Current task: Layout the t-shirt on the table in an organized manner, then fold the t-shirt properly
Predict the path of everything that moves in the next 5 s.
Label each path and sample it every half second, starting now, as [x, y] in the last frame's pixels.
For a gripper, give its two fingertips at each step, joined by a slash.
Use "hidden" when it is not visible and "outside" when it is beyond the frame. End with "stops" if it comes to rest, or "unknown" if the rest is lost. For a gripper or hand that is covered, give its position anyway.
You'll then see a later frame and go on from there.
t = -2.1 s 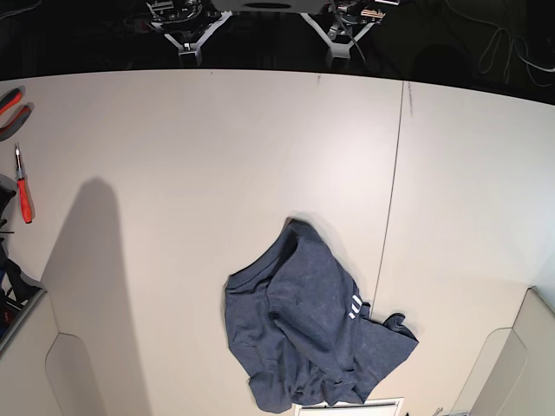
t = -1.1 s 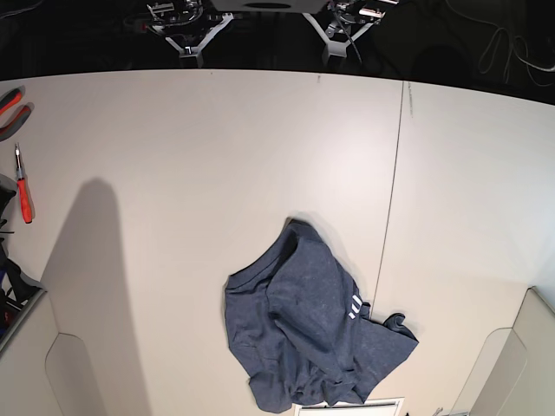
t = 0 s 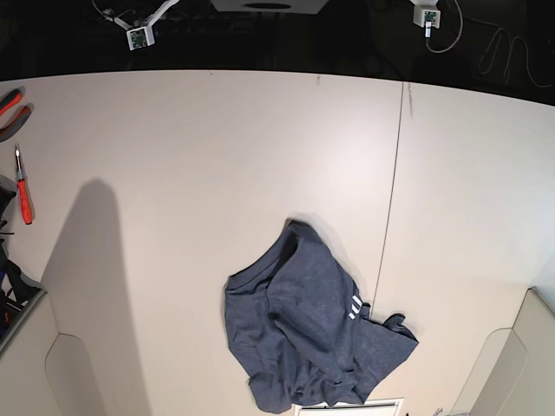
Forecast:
navy blue t-shirt: [310, 324] [310, 324] [310, 324] [310, 324] [310, 324] [309, 324] [306, 325] [271, 321] [247, 314] stops
robot's left gripper: [393, 9]/[392, 9] [438, 49]/[437, 49] [451, 142]/[450, 142] [418, 202]/[401, 195] [428, 192]/[411, 187] [428, 191]/[411, 187] [429, 200]/[412, 196] [428, 198]/[411, 194] [429, 204]/[412, 200] [429, 206]/[412, 201] [429, 209]/[412, 205]
robot's right gripper: [162, 29]/[162, 29] [121, 61]/[121, 61] [140, 141]/[140, 141] [251, 289]/[222, 292] [270, 338]/[243, 344] [277, 319]/[251, 326] [259, 268]/[236, 273] [161, 267]/[140, 271] [144, 254]/[122, 257] [190, 300]/[166, 300] [162, 299]/[145, 287]

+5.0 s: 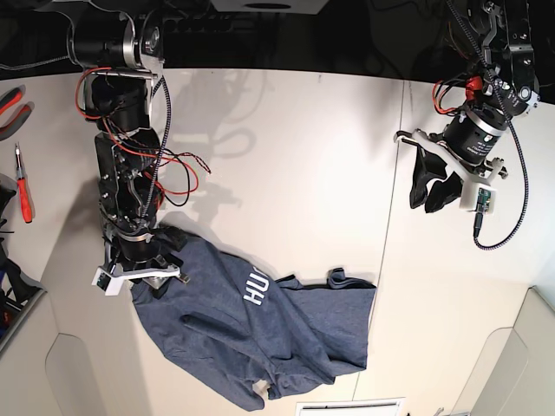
navy blue t-shirt: [247, 315] [248, 316] [248, 316] [248, 316] [248, 316] [248, 316] [248, 316] [248, 317] [250, 313] [244, 295] [234, 276]
robot's right gripper: [162, 299]/[145, 287] [195, 281]/[178, 269] [198, 306]/[180, 295] [210, 291]/[192, 281] [208, 285]/[190, 276] [196, 289]/[177, 280] [191, 276]/[182, 273] [193, 292]/[190, 291] [232, 288]/[231, 288] [243, 202]/[242, 203] [225, 165]/[203, 187]

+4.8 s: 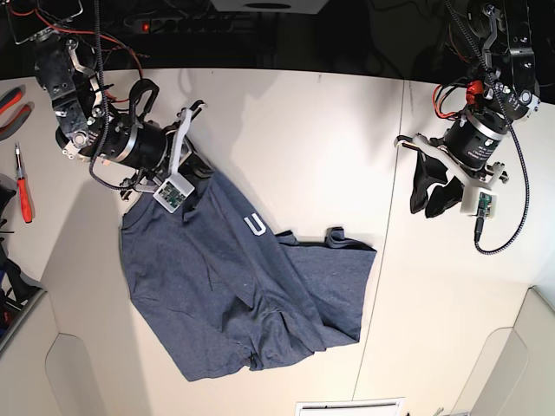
navy blue t-shirt: [234, 276] [234, 275] [233, 273] [231, 274] [227, 276] [227, 276] [229, 271] [234, 258] [239, 246] stops
robot's left gripper: [430, 215]/[413, 210] [430, 215]/[413, 210] [430, 215]/[413, 210] [430, 215]/[413, 210] [430, 215]/[412, 210] [431, 222]/[413, 218] [430, 223]/[413, 220] [430, 223]/[414, 220] [430, 224]/[414, 221] [431, 217]/[410, 215] [416, 232]/[397, 234]
robot's right gripper: [211, 175]/[210, 176] [250, 199]/[225, 221] [261, 266]/[235, 272] [223, 292]/[194, 294] [219, 323]/[192, 326] [206, 288]/[179, 286] [200, 296]/[199, 296] [251, 276]/[250, 276] [351, 151]/[334, 159] [261, 209]/[245, 213] [205, 169]/[195, 169]

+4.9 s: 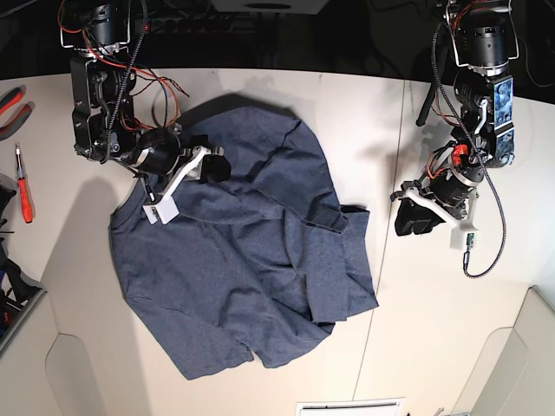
navy blue t-shirt: [239, 244] [234, 251] [234, 251] [236, 253] [249, 265] [258, 278] [258, 269] [261, 268] [261, 266] [261, 263] [255, 254]
robot's left gripper: [419, 232]/[400, 233] [379, 231]/[360, 231] [370, 234]/[355, 233] [349, 229]/[348, 229] [444, 360]/[443, 360] [483, 414]/[482, 414] [442, 287]/[431, 283] [473, 309]/[455, 302] [427, 293]/[412, 281] [448, 269]/[434, 256] [454, 279]/[440, 265]
robot's right gripper: [215, 169]/[204, 169] [184, 174]/[174, 175] [184, 174]/[174, 175] [184, 174]/[174, 175] [182, 173]/[172, 174] [178, 172]/[168, 173] [176, 172]/[166, 173] [175, 173]/[165, 174] [174, 172]/[164, 173] [166, 172]/[156, 174] [132, 170]/[122, 172]

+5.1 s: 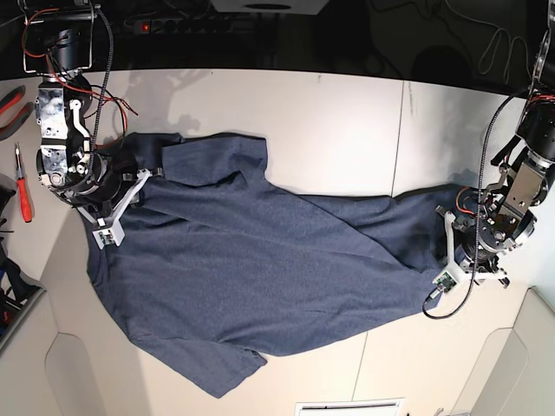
navy blue t-shirt: [252, 253] [252, 253] [254, 253] [265, 243] [268, 237] [269, 232] [268, 232] stops
robot's left gripper: [453, 274]/[439, 259] [443, 265]/[443, 265] [460, 292]/[459, 292] [452, 134]/[452, 133] [494, 157]/[487, 140] [493, 180]/[482, 159] [434, 200]/[433, 199] [392, 175]/[391, 174] [393, 179]/[392, 178] stops
robot's right gripper: [132, 170]/[122, 172] [132, 171]/[122, 173] [131, 171]/[121, 174] [131, 172]/[121, 174] [131, 172]/[121, 174] [140, 218]/[120, 224] [194, 156]/[194, 156] [179, 132]/[179, 132] [181, 75]/[181, 75] [184, 134]/[183, 134] [196, 135]/[196, 135]

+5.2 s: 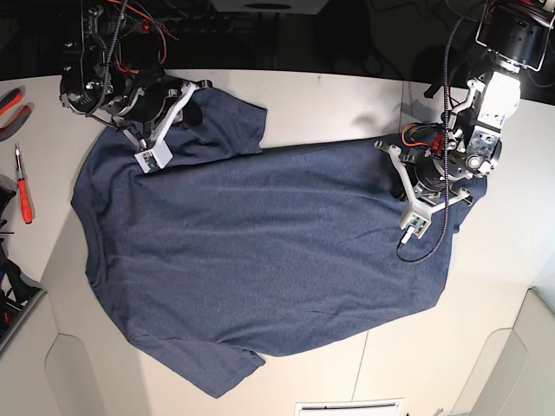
navy blue t-shirt: [264, 232] [262, 226] [261, 219] [261, 219] [261, 219] [261, 218] [260, 219] [260, 220] [249, 219] [234, 218] [236, 218]
robot's left gripper: [394, 179]/[393, 178] [396, 180]/[394, 180] [377, 214]/[376, 213] [435, 296]/[421, 291] [447, 289]/[428, 290] [396, 299]/[395, 299] [422, 322]/[407, 320] [435, 282]/[429, 283] [372, 270]/[372, 270] [322, 233]/[315, 232] [366, 279]/[351, 272]
robot's right gripper: [185, 106]/[185, 106] [153, 70]/[153, 70] [138, 175]/[137, 176] [270, 213]/[270, 213] [305, 181]/[304, 182] [306, 181]/[306, 181] [306, 177]/[305, 178] [306, 177]/[306, 178] [306, 178]/[306, 178] [306, 178]/[305, 178] [301, 178]/[301, 178]

